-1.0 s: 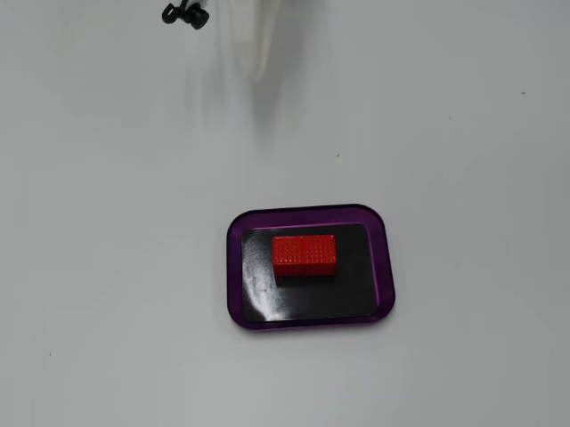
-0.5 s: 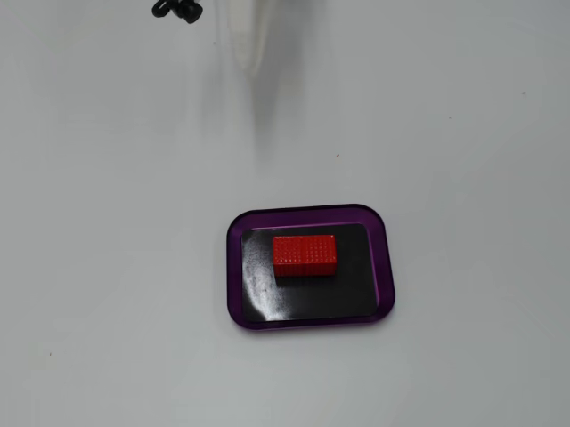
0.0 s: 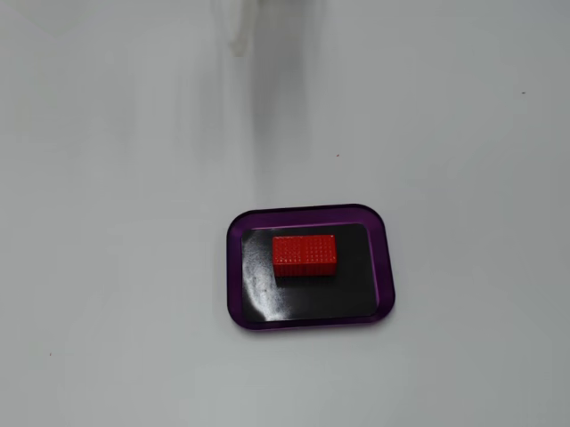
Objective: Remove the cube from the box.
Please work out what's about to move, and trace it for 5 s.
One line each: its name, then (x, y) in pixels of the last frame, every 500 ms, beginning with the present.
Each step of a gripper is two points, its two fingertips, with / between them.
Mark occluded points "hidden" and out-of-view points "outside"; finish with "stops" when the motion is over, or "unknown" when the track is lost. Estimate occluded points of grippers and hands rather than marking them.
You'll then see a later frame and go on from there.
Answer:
red block: (305, 255) (305, 255) (305, 255) (304, 256) (304, 257) (304, 257) (304, 257) (308, 260) (307, 233) (297, 149) (297, 106)
white robot gripper: (235, 47)/(240, 55) (305, 208)/(301, 174) (324, 272)/(318, 222) (317, 296)/(312, 242) (294, 295)/(295, 247) (299, 283)/(298, 248) (300, 281)/(300, 249) (306, 287)/(305, 257) (306, 261)/(306, 231) (297, 173)/(297, 148) (297, 125)/(297, 107)

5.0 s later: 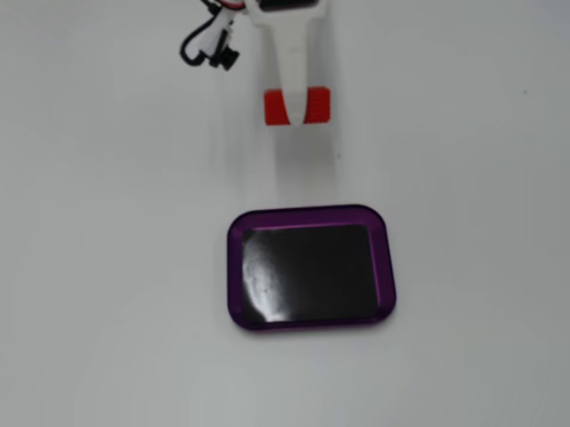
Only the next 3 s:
red block: (297, 106) (295, 116) (301, 185) stops
white robot gripper: (297, 125)/(297, 107) (296, 135)/(295, 117) (296, 136)/(296, 130) (295, 117)/(295, 121) (240, 44)/(244, 51) (260, 60)/(266, 66) (276, 74)/(283, 77)

